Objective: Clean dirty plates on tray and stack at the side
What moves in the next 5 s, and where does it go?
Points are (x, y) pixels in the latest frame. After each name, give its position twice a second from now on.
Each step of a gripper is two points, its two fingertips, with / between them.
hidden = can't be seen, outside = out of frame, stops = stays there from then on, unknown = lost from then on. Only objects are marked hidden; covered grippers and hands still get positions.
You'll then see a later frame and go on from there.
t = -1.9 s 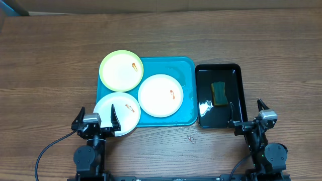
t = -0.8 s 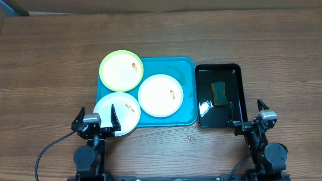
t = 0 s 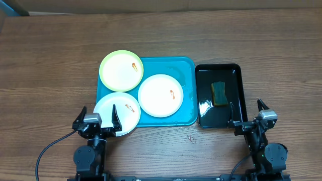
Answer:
robot's left gripper: (87, 107)/(114, 105) (95, 98)/(124, 106) (92, 90)/(122, 95) (113, 88)/(135, 80) (128, 98)/(138, 95) (134, 97)/(134, 97) (134, 96)/(138, 95) (136, 95)/(142, 94) stops

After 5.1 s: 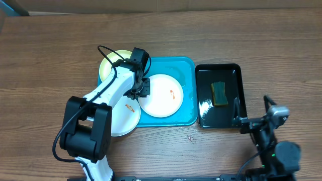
robot's right gripper: (236, 99)/(264, 96) (224, 78)/(249, 77) (219, 88)/(235, 90) (220, 92)/(230, 93) (221, 97)/(221, 97) (218, 97)/(222, 97) (220, 84)/(221, 84) (212, 87)/(216, 87) (214, 81)/(223, 81) (215, 88)/(229, 89) (216, 95)/(224, 95)

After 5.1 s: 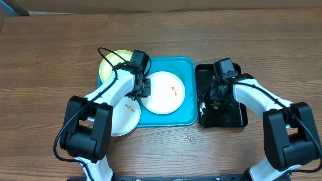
green and yellow sponge: (218, 97) (223, 92) (225, 87) (216, 79) (206, 71) (195, 71) (180, 84) (177, 89) (175, 91) (170, 96) (171, 90)
robot's right gripper: (219, 95)/(221, 95) (227, 88)/(227, 88) (229, 86)/(229, 86) (229, 84)/(229, 84) (221, 82)/(221, 82) (183, 72)/(183, 72) (180, 82)/(180, 82) (180, 88)/(180, 88) (177, 90)/(177, 90) (169, 96)/(169, 96) (170, 90)/(170, 90)

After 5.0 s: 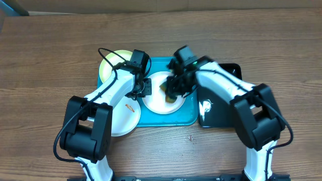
pale pink plate: (164, 93) (164, 93) (164, 93) (164, 93) (164, 93) (164, 93) (164, 93) (164, 93) (163, 91) (162, 78) (177, 68)
green and yellow sponge: (169, 92) (176, 86) (177, 88) (178, 89) (170, 93) (174, 89) (202, 81) (224, 93) stops
robot's left gripper: (143, 93)/(143, 93) (142, 93)/(143, 93) (142, 93)/(143, 93) (142, 93)/(143, 93) (143, 93)/(143, 93) (142, 94)/(143, 94) (141, 94)/(145, 93) (141, 94)/(144, 93) (142, 95)/(142, 95) (138, 74)/(138, 74) (146, 54)/(146, 54)
robot's right gripper: (168, 93)/(168, 93) (175, 87)/(176, 87) (175, 87)/(179, 86) (178, 86)/(178, 86) (177, 89)/(177, 89) (164, 90)/(164, 90) (212, 81)/(212, 81) (222, 91)/(227, 92) (227, 65)/(250, 71) (242, 60)/(265, 69) (242, 60)/(265, 69)

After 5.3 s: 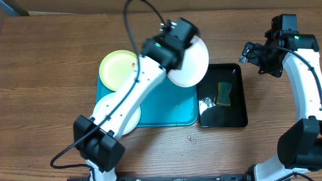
pale pink plate: (187, 61) (205, 61) (207, 62) (202, 68) (171, 65) (88, 61) (56, 76) (68, 81) stops
robot's left gripper: (166, 55)/(166, 55) (186, 59)/(186, 59) (191, 59)/(192, 59) (192, 60)/(192, 60) (148, 57)/(148, 57) (66, 72)/(66, 72) (37, 90)/(37, 90) (47, 93)/(52, 87) (78, 94)/(86, 82) (82, 109)/(96, 98) (87, 125)/(95, 119)

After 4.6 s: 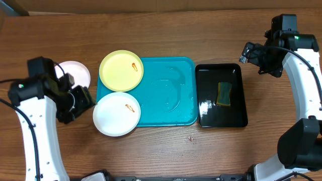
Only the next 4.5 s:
white plate: (117, 114) (117, 114) (117, 114) (119, 114) (126, 112) (139, 107) (153, 101) (161, 98) stops
robot's left gripper: (81, 114)/(96, 104) (89, 125)/(95, 120) (94, 126)/(96, 125) (97, 129)/(98, 129) (109, 126)/(109, 126) (135, 109)/(135, 109) (139, 98)/(139, 98) (137, 102)/(140, 101) (136, 95)/(143, 94) (136, 101)/(143, 100)
robot's right gripper: (242, 60)/(265, 69) (242, 60)/(265, 69) (242, 60)/(265, 69) (242, 60)/(265, 69) (242, 60)/(265, 69) (242, 60)/(265, 69) (242, 60)/(265, 69) (242, 60)/(265, 69) (242, 60)/(265, 69) (234, 68)/(252, 76)

